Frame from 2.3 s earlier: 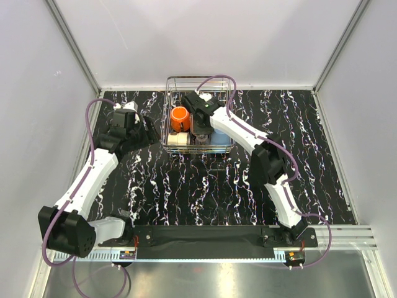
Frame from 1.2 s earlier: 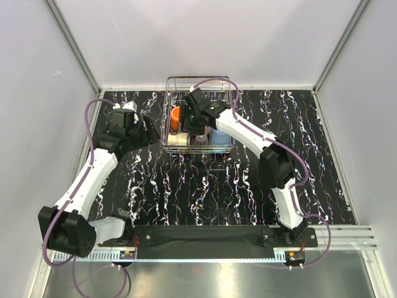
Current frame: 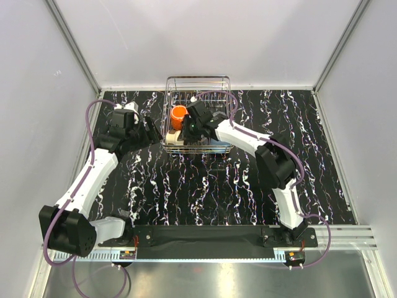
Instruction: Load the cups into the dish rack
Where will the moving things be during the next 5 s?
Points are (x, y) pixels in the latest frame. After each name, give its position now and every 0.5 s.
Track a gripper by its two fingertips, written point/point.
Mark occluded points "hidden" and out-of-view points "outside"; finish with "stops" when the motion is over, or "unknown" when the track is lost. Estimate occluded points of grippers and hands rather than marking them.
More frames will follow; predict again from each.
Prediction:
cream cup with brown band: (177, 138) (179, 137) (179, 135) (177, 128) (180, 126) (179, 129) (178, 122) (177, 123) (177, 124) (178, 123) (181, 126)
robot's left gripper: (146, 143)/(162, 137) (146, 143)/(162, 137) (146, 143)/(163, 137) (152, 139)/(168, 133) (162, 132)/(171, 133) (160, 132)/(165, 133) (164, 126)/(168, 126) (173, 123)/(178, 122) (172, 120)/(175, 119) (166, 115)/(175, 112) (170, 120)/(186, 117)
robot's right gripper: (180, 140)/(184, 140) (184, 136)/(185, 136) (183, 136)/(183, 136) (181, 121)/(181, 121) (194, 131)/(194, 131) (191, 128)/(191, 128) (191, 120)/(191, 120) (189, 122)/(189, 122) (190, 123)/(190, 123) (195, 115)/(207, 122) (226, 125)/(247, 130)

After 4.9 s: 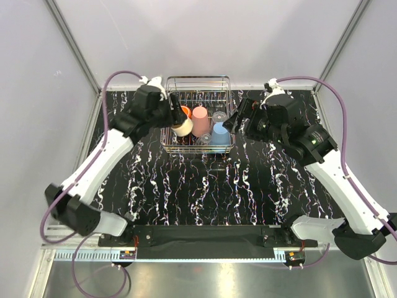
cream cup with brown band: (181, 125) (178, 132) (178, 134) stops
robot's left gripper: (170, 119)/(185, 116) (168, 125)/(183, 124) (167, 127)/(182, 126) (167, 133)/(181, 132) (168, 133)/(182, 132) (168, 136)/(184, 134) (165, 134)/(185, 132) (151, 122)/(172, 117) (154, 124)/(174, 119) stops
robot's right gripper: (225, 124)/(246, 129) (225, 127)/(247, 132) (220, 126)/(241, 131) (214, 127)/(234, 132) (210, 130)/(229, 135) (208, 131)/(227, 136) (206, 130)/(225, 135) (195, 130)/(202, 131) (203, 133)/(203, 133) stops

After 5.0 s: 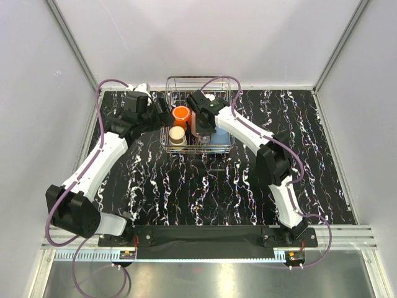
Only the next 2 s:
robot's left gripper: (155, 124)/(174, 119) (155, 124)/(174, 118) (154, 124)/(174, 118) (157, 129)/(176, 127) (166, 156)/(179, 155)
robot's right gripper: (204, 135)/(204, 135) (200, 136)/(200, 136) (200, 136)/(200, 136) (202, 129)/(224, 129) (239, 156)/(259, 159)

